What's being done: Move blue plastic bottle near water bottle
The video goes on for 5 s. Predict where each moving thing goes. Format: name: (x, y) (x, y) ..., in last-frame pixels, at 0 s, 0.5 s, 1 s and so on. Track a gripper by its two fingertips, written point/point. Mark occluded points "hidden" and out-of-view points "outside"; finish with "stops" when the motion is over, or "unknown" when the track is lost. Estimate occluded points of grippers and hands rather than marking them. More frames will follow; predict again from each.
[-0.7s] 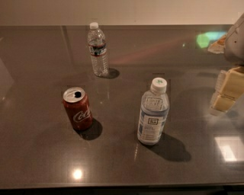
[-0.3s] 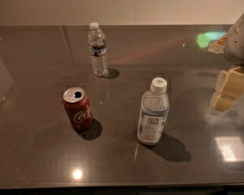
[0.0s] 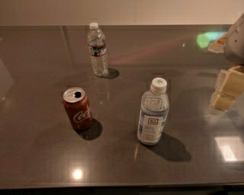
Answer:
blue-labeled plastic bottle: (153, 113) (153, 113) (153, 113) (153, 113) (153, 113) (153, 101) (152, 89) (150, 71) (141, 51) (132, 42) (127, 48)
robot gripper: (209, 50)/(212, 112) (196, 54)/(201, 118) (182, 61)/(187, 125) (167, 69)/(172, 131) (152, 77)/(157, 137) (152, 73)/(153, 117) (151, 69)/(150, 97) (148, 57)/(145, 73) (139, 38)/(136, 51) (129, 30)/(126, 41) (124, 36)/(120, 45)

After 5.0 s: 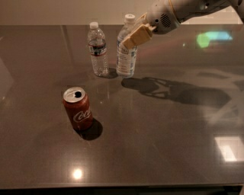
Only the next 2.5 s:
blue-labeled plastic bottle: (127, 48) (125, 51) (123, 53) stops
robot gripper: (124, 36)/(120, 45) (121, 40)/(118, 48) (119, 42)/(116, 51) stops

